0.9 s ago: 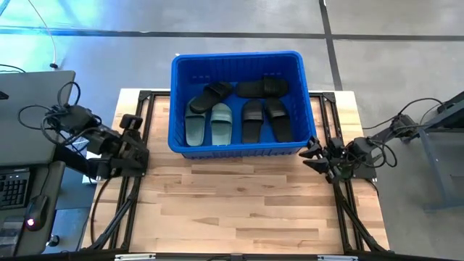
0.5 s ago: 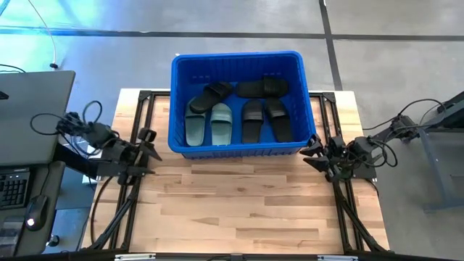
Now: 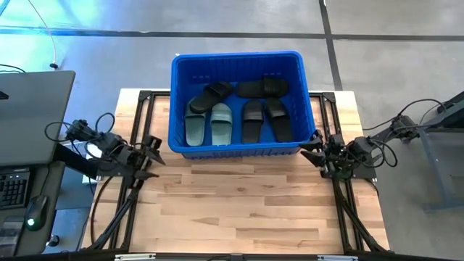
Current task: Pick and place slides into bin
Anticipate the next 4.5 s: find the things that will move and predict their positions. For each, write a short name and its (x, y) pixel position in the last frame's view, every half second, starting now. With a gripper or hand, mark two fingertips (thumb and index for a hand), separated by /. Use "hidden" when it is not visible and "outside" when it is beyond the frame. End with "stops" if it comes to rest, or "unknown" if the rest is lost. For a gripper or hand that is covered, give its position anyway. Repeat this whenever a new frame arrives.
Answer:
human hand: outside outside outside outside outside outside (29, 200)/(43, 201) (32, 201)/(47, 203) (35, 202)/(50, 205) (36, 202)/(52, 206)
robot's left gripper: (164, 167)/(159, 178) (162, 170)/(157, 181) (171, 177)/(165, 187) (169, 183)/(163, 192) (156, 196)/(147, 203) stops

